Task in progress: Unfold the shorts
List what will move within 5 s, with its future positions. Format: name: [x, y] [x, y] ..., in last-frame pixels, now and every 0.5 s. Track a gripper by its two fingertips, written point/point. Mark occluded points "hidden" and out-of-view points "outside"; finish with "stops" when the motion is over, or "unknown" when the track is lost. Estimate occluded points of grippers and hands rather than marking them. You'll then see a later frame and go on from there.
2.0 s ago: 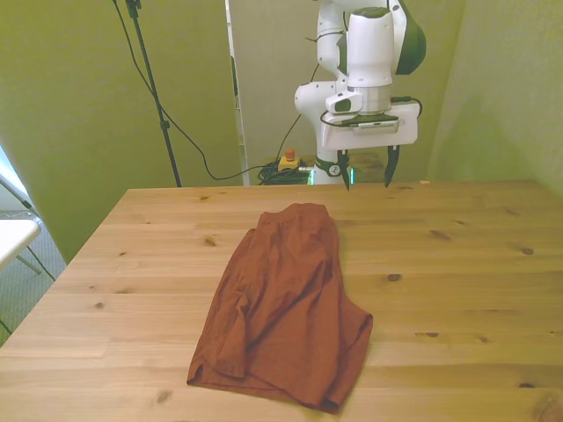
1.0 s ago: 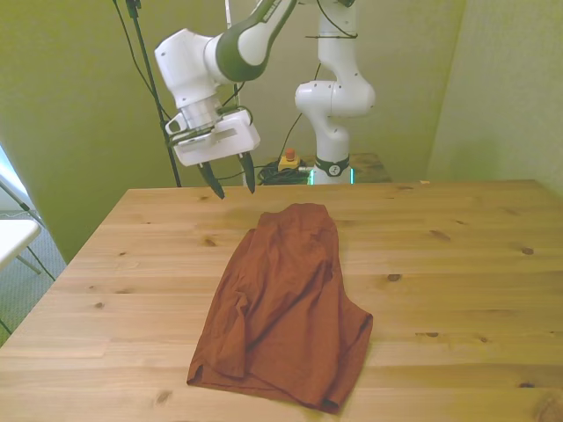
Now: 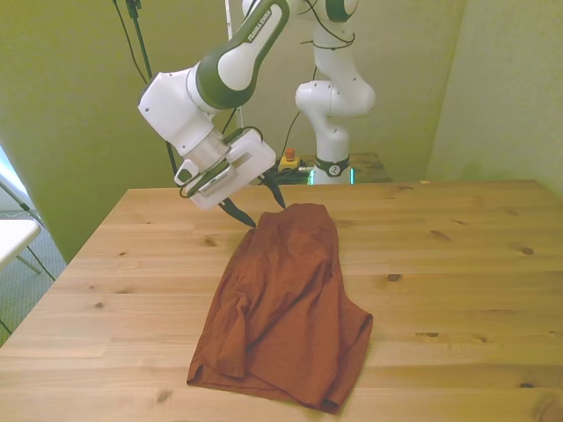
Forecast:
rust-orange shorts: [284, 313] [285, 313] [285, 313] [285, 313] [286, 313] [286, 311] [287, 308] [290, 308] [295, 308] [300, 308] [303, 308]
gripper: [256, 222]/[284, 206] [269, 221]/[296, 204] [268, 218]/[294, 201] [271, 216]/[288, 206] [274, 211]/[279, 208] [276, 204]/[276, 204] [329, 183]/[329, 183] [393, 193]/[393, 193] [419, 200]/[425, 195] [354, 228]/[383, 217] [247, 265]/[293, 272]

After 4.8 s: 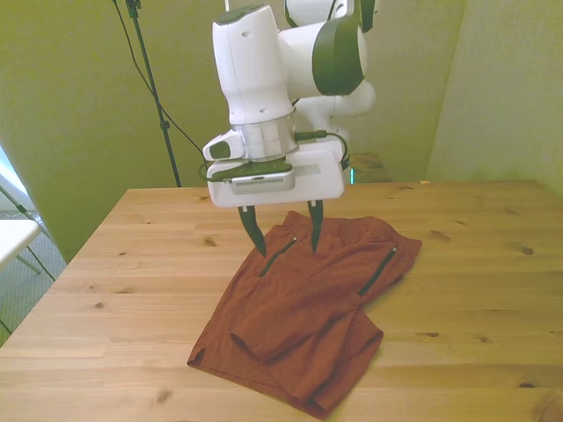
rust-orange shorts: [303, 308] [303, 308] [303, 308] [303, 308] [301, 307] [298, 306] [292, 301] [290, 296] [288, 296] [290, 296] [293, 298]
gripper: [270, 250]/[311, 248] [228, 279]/[273, 298] [225, 309]/[272, 332] [235, 328]/[280, 351] [237, 326]/[281, 349] [219, 318]/[261, 341] [224, 319]/[252, 334] [235, 313]/[244, 318] [234, 320]/[234, 320] [284, 307]/[284, 307] [327, 332]/[327, 332]

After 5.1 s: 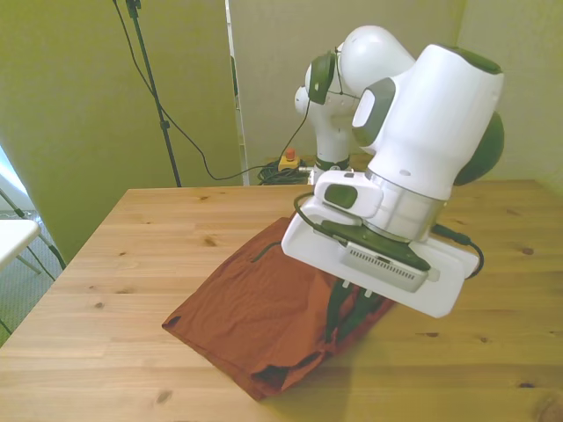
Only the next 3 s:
rust-orange shorts: [294, 298] [305, 304] [315, 308] [320, 309] [320, 310] [317, 310] [315, 309]
gripper: [333, 338]/[333, 338] [372, 359]/[372, 359] [422, 364]/[422, 364] [444, 363]/[451, 363] [442, 332]/[479, 332] [423, 279]/[483, 277] [420, 222]/[483, 217]

